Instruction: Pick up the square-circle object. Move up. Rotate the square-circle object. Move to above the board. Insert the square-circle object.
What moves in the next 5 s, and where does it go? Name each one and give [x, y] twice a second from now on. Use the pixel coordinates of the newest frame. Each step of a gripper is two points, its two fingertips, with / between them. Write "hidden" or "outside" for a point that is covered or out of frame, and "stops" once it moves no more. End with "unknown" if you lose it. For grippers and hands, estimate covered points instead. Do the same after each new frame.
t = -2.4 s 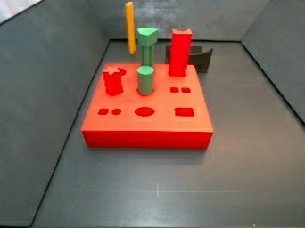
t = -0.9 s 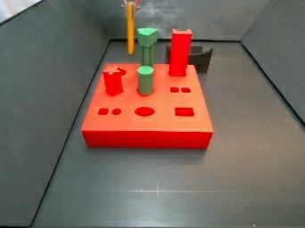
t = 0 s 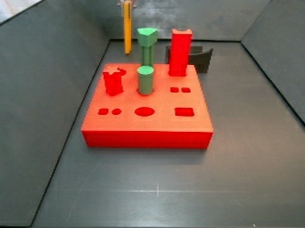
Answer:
yellow two-pronged square-circle peg: [127, 27] [128, 20] [130, 10] [131, 8] [132, 12] [132, 27] [133, 39] stops
gripper: [135, 18]/[123, 17] [135, 10]/[123, 9] outside outside outside [141, 13]/[126, 12] [141, 31]/[128, 31] [151, 19]/[120, 19] [150, 1]/[117, 1] [148, 4]/[119, 1] [145, 5]/outside

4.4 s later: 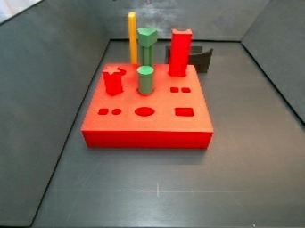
yellow two-pronged square-circle peg: [133, 40] [133, 40] [133, 40] [133, 40] [134, 40] [136, 39] [137, 39] [141, 18] [145, 1] hidden [149, 0]
gripper: [149, 4]/[118, 1] [145, 5]/outside [141, 6]/outside [135, 7]/outside [132, 10]/[133, 2] [133, 33]/[134, 22] [137, 27]/[138, 22] outside outside outside outside

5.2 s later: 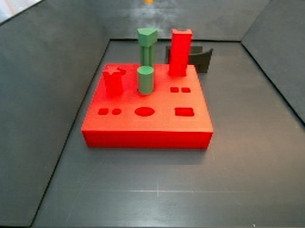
yellow two-pronged square-circle peg: [149, 0] [144, 0] [141, 0] [138, 0] [130, 6] [119, 28] [112, 49] [109, 56] [106, 63] [104, 69] [104, 68]
gripper: outside outside outside outside outside [133, 13]/[105, 12] [127, 44]/[102, 45] [126, 59]/[102, 59] [120, 59]/[96, 60] [118, 61]/[93, 62] [118, 61]/[94, 61]

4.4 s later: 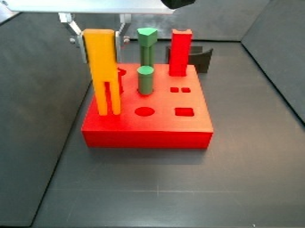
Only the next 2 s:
yellow two-pronged square-circle peg: [103, 69] [104, 68] [105, 68] [105, 74] [104, 83]
gripper: [118, 61]/[94, 61] [118, 61]/[94, 61] [119, 61]/[95, 61] [118, 64]/[94, 64] [120, 81]/[97, 81]

